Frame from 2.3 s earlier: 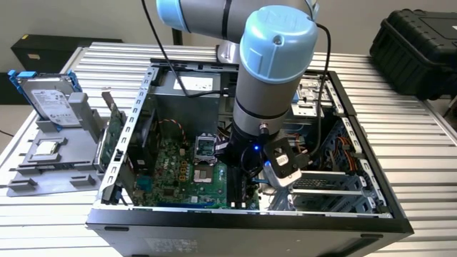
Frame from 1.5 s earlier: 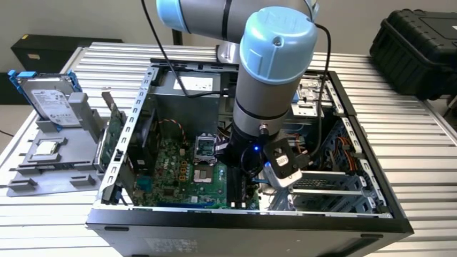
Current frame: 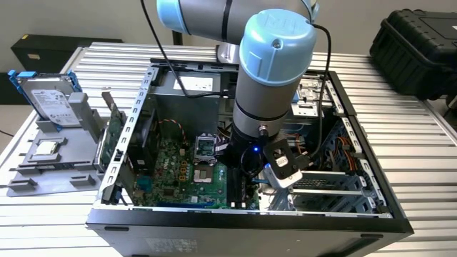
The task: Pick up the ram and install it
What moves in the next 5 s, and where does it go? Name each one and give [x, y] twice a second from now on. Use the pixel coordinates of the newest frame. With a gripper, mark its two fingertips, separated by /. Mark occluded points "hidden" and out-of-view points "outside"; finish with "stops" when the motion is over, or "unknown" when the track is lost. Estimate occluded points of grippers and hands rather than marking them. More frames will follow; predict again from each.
gripper: [243, 176]/[243, 176] [264, 174]/[223, 172] [264, 174]/[223, 172] [265, 171]/[223, 169] [266, 167]/[224, 166] [267, 166]/[224, 164] [267, 166]/[224, 164] [244, 168]/[244, 168] stops

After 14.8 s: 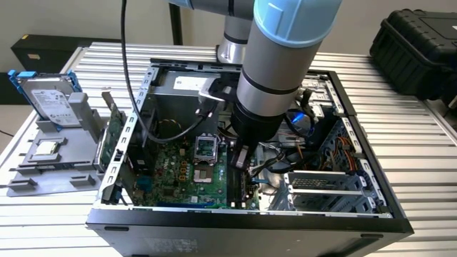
gripper: [239, 166]/[239, 166] [239, 166]/[239, 166] [239, 166]/[239, 166] [239, 167]/[239, 167] [239, 167]/[239, 167] [241, 166]/[241, 166] [242, 163]/[242, 163] [244, 157]/[244, 157] [243, 149]/[243, 149] [242, 145]/[242, 145] [242, 145]/[242, 145]

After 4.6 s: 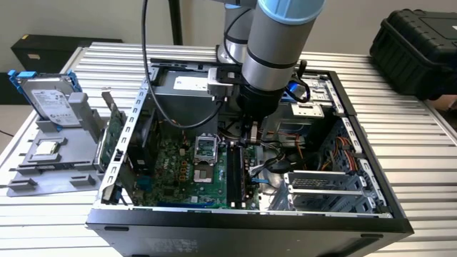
gripper: [242, 145]/[242, 145] [242, 145]/[242, 145] [242, 147]/[242, 147] [241, 148]/[241, 148] [241, 149]/[241, 149] [241, 150]/[241, 150] [242, 147]/[242, 147] [242, 145]/[242, 145] [243, 151]/[243, 151] [243, 157]/[243, 157] [243, 159]/[243, 159]

